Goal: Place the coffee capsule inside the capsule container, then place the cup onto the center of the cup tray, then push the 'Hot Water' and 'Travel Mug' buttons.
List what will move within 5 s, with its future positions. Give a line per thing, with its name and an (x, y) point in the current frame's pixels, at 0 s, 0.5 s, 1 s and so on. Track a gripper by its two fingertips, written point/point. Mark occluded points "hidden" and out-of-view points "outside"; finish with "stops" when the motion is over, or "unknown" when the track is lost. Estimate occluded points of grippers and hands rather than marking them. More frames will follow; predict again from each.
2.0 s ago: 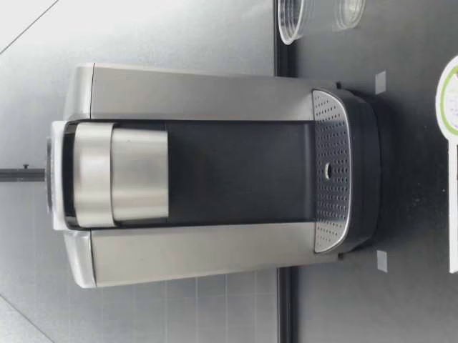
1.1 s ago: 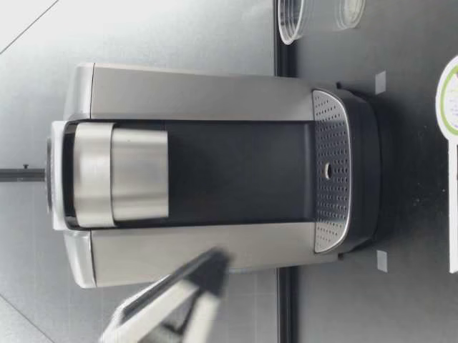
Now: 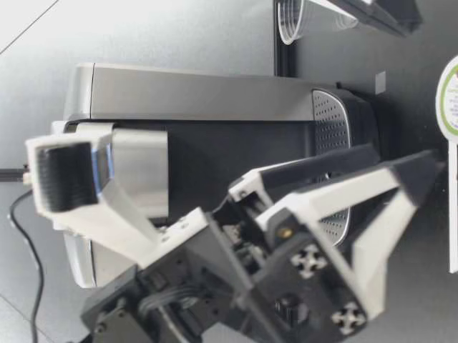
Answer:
white coffee capsule: (451, 99) (451, 99) (451, 99) (451, 100) (451, 101) (447, 106) (420, 179) (399, 211) (392, 212) stops
silver coffee machine lid with handle: (81, 175) (81, 175) (81, 175) (81, 175) (81, 175) (81, 175) (81, 175) (81, 175) (77, 175) (71, 175) (55, 175)
left gripper: (439, 159)/(374, 149) (457, 144)/(421, 133) (457, 124)/(448, 113) (457, 116)/(451, 107) (457, 108)/(454, 100) (457, 111)/(442, 106) (425, 186)/(400, 173) (400, 219)/(373, 202) (392, 220)/(366, 202) stops
right gripper: (417, 25)/(404, 33) (449, 35)/(434, 41) (457, 47)/(452, 54) (457, 51)/(455, 57) (457, 55)/(457, 61) (417, 49)/(402, 55) (210, 87)/(210, 88) (113, 131)/(119, 128) (86, 151)/(93, 149) (57, 154)/(65, 152) (10, 154)/(12, 152)

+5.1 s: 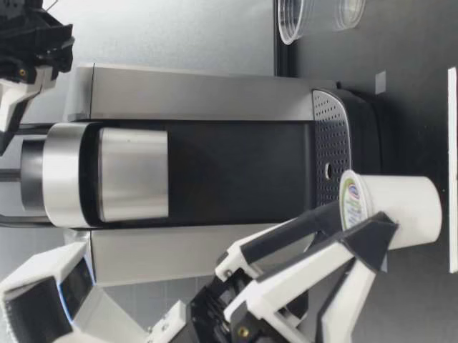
white coffee capsule: (391, 211) (352, 192) (313, 173) (149, 146) (10, 163) (21, 176) (37, 179) (51, 172) (56, 169) (65, 171) (76, 174)
silver coffee machine lid with handle: (52, 175) (39, 175) (26, 175) (21, 175) stops
left gripper: (391, 219)/(365, 202) (346, 201)/(322, 185) (301, 184)/(278, 168) (136, 158)/(120, 143) (3, 175)/(0, 161) (21, 179)/(4, 167) (47, 184)/(24, 173) (64, 176)/(37, 166) (71, 171)/(43, 162) (75, 173)/(39, 167) (66, 183)/(21, 185)
right gripper: (0, 154)/(1, 152) (0, 144)/(0, 142) (0, 135)/(0, 131) (0, 104)/(0, 100) outside outside outside outside outside outside outside

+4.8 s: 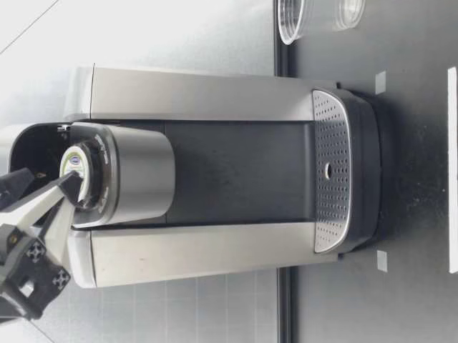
white coffee capsule: (76, 174) (76, 174) (76, 174) (78, 174) (88, 174) hidden hidden hidden hidden hidden hidden
silver coffee machine lid with handle: (21, 175) (21, 175) (21, 175) (23, 175) (33, 175) (50, 175) (68, 175) (79, 175) stops
left gripper: (78, 174)/(31, 172) (58, 210)/(23, 213) (75, 286)/(67, 281) (84, 305)/(73, 300) (85, 306)/(74, 300) (85, 306)/(74, 300) (84, 306)/(74, 300) (83, 306)/(73, 300) (91, 307)/(79, 301) (99, 329)/(97, 304) (109, 329)/(105, 304)
right gripper: outside outside (6, 90)/(11, 88) (25, 136)/(34, 134) (7, 137)/(16, 134) (2, 139)/(12, 136) (20, 138)/(28, 135) (26, 112)/(34, 110) outside outside outside

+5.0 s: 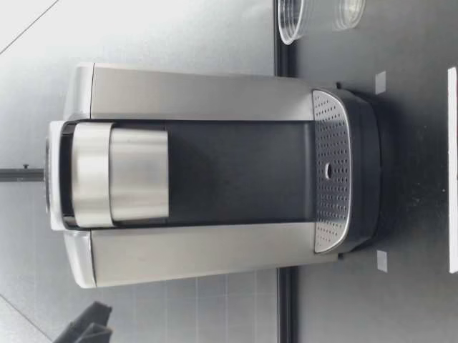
clear plastic cup: (320, 11) (320, 11) (320, 11) (308, 15) (272, 76) (270, 118) (277, 152) (286, 165) (293, 162) stops
left gripper: (109, 329)/(105, 304) (117, 332)/(112, 307) (123, 334)/(118, 308) (127, 336)/(122, 309) (133, 338)/(126, 311) (137, 340)/(130, 317) (142, 342)/(134, 323) (141, 342)/(134, 328) (138, 342)/(131, 329) (140, 342)/(133, 330) (164, 342)/(157, 331)
right gripper: outside outside outside (278, 0)/(286, 0) (247, 38)/(254, 35) (246, 77)/(251, 72) (253, 113)/(259, 107) (260, 127)/(268, 120) (254, 124)/(269, 110) (235, 104)/(254, 88) (229, 69)/(245, 61)

